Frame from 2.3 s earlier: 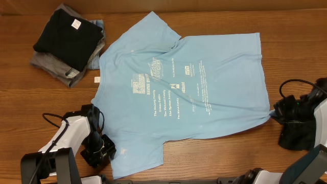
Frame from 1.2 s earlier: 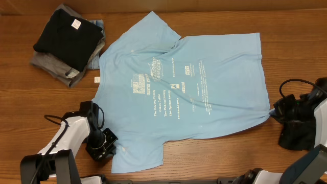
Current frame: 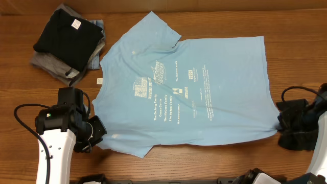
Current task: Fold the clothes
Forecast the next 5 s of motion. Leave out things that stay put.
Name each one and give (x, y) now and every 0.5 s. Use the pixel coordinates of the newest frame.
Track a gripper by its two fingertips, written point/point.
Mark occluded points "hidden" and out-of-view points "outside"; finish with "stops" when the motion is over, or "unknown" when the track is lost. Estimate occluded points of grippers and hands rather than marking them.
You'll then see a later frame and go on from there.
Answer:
light blue T-shirt: (179, 90) (180, 92) (181, 93) (181, 93) (182, 94) (183, 94) (180, 83) (179, 75) stops
robot's left gripper: (100, 140)/(100, 139) (100, 129)/(100, 129) (101, 129)/(102, 129) (102, 129)/(102, 129) (102, 129)/(102, 129) (101, 129)/(101, 129) (92, 104)/(92, 104) (93, 91)/(93, 91) (96, 79)/(96, 79) (99, 70)/(100, 69) (89, 98)/(108, 86)
robot's right gripper: (277, 129)/(278, 131) (272, 124)/(272, 124) (262, 130)/(267, 142) (267, 144)/(271, 157) (269, 149)/(269, 150) (271, 140)/(271, 140) (274, 115)/(274, 116) (269, 90)/(269, 90) (267, 82)/(267, 82) (269, 77)/(269, 84) (265, 88)/(271, 108)

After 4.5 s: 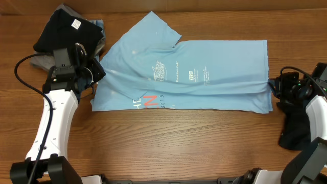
light blue T-shirt: (179, 72) (179, 72) (179, 72) (179, 72) (178, 75) (176, 78) (176, 85) (176, 91) stops
robot's left gripper: (99, 70)/(100, 69) (89, 98)/(108, 86) (94, 110)/(108, 102) (102, 115)/(103, 115) (96, 120)/(96, 120) (95, 121)/(95, 121) (82, 135)/(90, 130) (85, 67)/(109, 61) (118, 36)/(141, 37) (125, 41)/(146, 43) (137, 45)/(137, 45)
robot's right gripper: (269, 77)/(269, 84) (265, 88)/(271, 108) (261, 99)/(270, 115) (258, 98)/(267, 114) (256, 105)/(265, 120) (258, 120)/(258, 120) (263, 124)/(273, 140) (283, 65)/(292, 80) (269, 45)/(278, 58) (264, 56)/(273, 69) (274, 52)/(285, 65)

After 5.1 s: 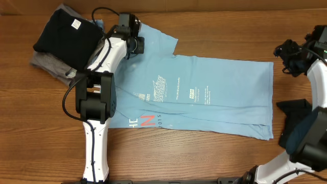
light blue T-shirt: (176, 91) (177, 92) (177, 92) (177, 92) (177, 92) (178, 92) (178, 92) (178, 92) (178, 92) (179, 95) (180, 100)
robot's left gripper: (138, 47)/(138, 47) (138, 53)/(138, 53) (137, 50)/(137, 50) (131, 43)/(143, 42) (128, 41)/(144, 41) (128, 42)/(144, 42) (128, 36)/(146, 37) (136, 44)/(141, 43) (135, 42)/(136, 42) (130, 49)/(130, 49) (121, 70)/(121, 70)
robot's right gripper: (275, 51)/(287, 63) (268, 60)/(280, 70) (269, 65)/(270, 65) (268, 67)/(268, 67) (268, 59)/(279, 68) (265, 65)/(265, 65) (268, 64)/(268, 64) (271, 59)/(271, 59) (270, 66)/(270, 66) (272, 81)/(272, 81) (274, 89)/(274, 89)

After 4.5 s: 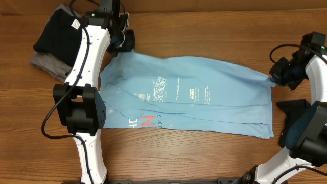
light blue T-shirt: (179, 95) (180, 100) (180, 106) (179, 109) (178, 110) (178, 110) (178, 110) (178, 110) (178, 109) (178, 109) (169, 109)
robot's left gripper: (130, 49)/(130, 49) (121, 70)/(121, 70) (116, 89)/(116, 89) (112, 90)/(113, 90) (106, 91)/(117, 92) (114, 87)/(122, 87) (104, 82)/(119, 81) (110, 96)/(126, 95) (103, 102)/(110, 100) (105, 101)/(110, 99) (96, 105)/(96, 105)
robot's right gripper: (272, 81)/(272, 81) (274, 89)/(274, 89) (274, 91)/(274, 91) (277, 103)/(277, 104) (275, 98)/(290, 110) (268, 83)/(278, 92) (280, 77)/(297, 93) (271, 98)/(287, 117) (259, 110)/(273, 128) (263, 105)/(275, 122) (264, 102)/(278, 120)

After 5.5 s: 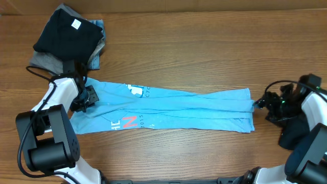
robot's left gripper: (86, 107)/(89, 105) (89, 101)/(97, 97) (81, 87)/(90, 83) (82, 93)/(91, 89) (79, 87)/(87, 83) (79, 88)/(88, 84) (79, 89)/(88, 85) stops
robot's right gripper: (252, 105)/(264, 117) (244, 109)/(252, 118) (241, 109)/(247, 115) (246, 111)/(246, 111) (261, 107)/(261, 107) (234, 107)/(234, 107) (211, 110)/(217, 111) (228, 104)/(234, 107) (229, 103)/(245, 112) (227, 115)/(233, 119) (234, 112)/(234, 113)

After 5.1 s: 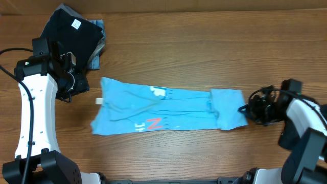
light blue T-shirt: (166, 108) (173, 108) (165, 108) (160, 108) (160, 108) (160, 108) (158, 108) (157, 108) (154, 111) (150, 113) (147, 107)
robot's left gripper: (79, 91)/(89, 87) (79, 91)/(89, 87) (79, 91)/(89, 87) (79, 91)/(89, 87) (78, 92)/(91, 87) (82, 100)/(100, 93) (93, 111)/(114, 104) (106, 108)/(124, 103) (123, 107)/(124, 107) (105, 99)/(105, 98) (153, 86)/(153, 86)
robot's right gripper: (241, 110)/(241, 110) (234, 105)/(234, 105) (197, 108)/(198, 108) (184, 112)/(190, 112) (189, 103)/(193, 103) (182, 108)/(183, 108) (179, 104)/(184, 105) (185, 100)/(193, 101) (190, 100)/(198, 102) (216, 92)/(224, 95) (233, 91)/(241, 96)

